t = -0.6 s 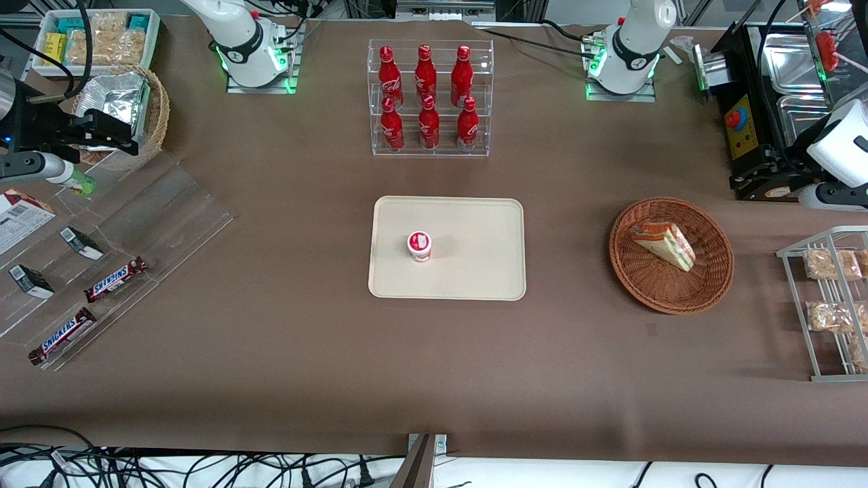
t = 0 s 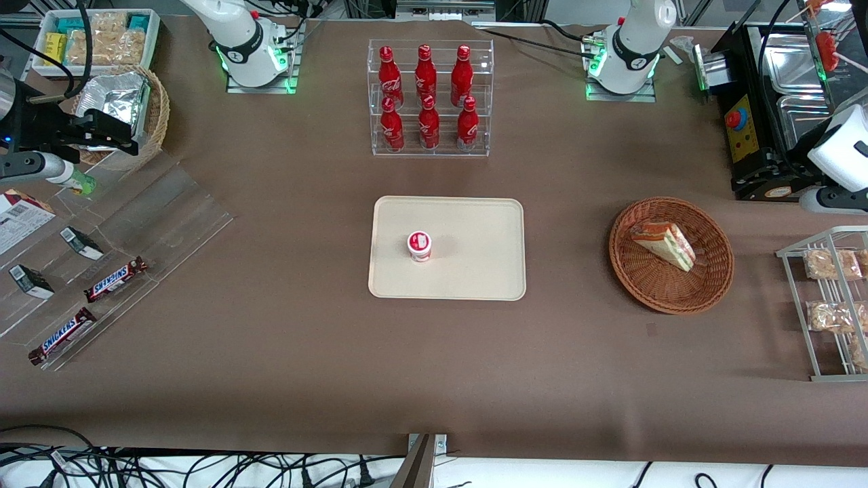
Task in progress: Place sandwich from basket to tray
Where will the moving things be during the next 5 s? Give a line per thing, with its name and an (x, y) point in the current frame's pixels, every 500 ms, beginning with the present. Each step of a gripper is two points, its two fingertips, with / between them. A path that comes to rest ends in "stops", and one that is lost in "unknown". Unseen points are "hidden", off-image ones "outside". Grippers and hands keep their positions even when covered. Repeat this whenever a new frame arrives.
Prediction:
wrapped triangular sandwich: (665, 244) (665, 244) (665, 244) (665, 244) (665, 244) (665, 244) (665, 244) (665, 244) (679, 243) (694, 242) (679, 236)
gripper: (735, 186)/(790, 188) (723, 205)/(772, 198) (703, 232)/(740, 213) (685, 244)/(712, 217) (671, 244)/(692, 217) (661, 250)/(680, 224) (655, 252)/(674, 226) (657, 247)/(667, 233) (668, 240)/(674, 234) (689, 236)/(695, 231) (692, 226)/(700, 221)

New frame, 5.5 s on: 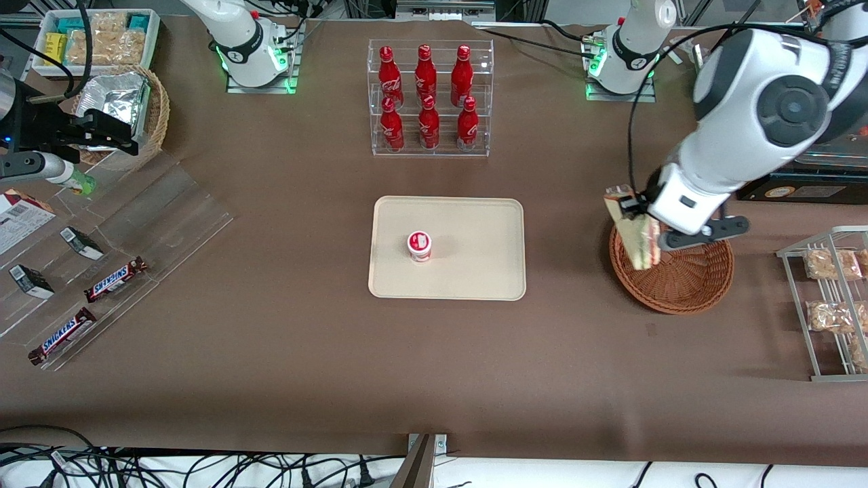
wrapped triangular sandwich: (633, 226) (561, 225) (507, 241) (498, 248) (492, 251) (489, 250) stops
gripper: (629, 215)/(638, 213) (555, 203)/(564, 204) (502, 221)/(511, 222) (494, 232)/(502, 233) (489, 239)/(497, 239) (485, 236)/(493, 237) (479, 233)/(492, 234) (473, 239)/(511, 239) (539, 253)/(584, 244) (592, 235)/(640, 221) (641, 220)/(690, 210)

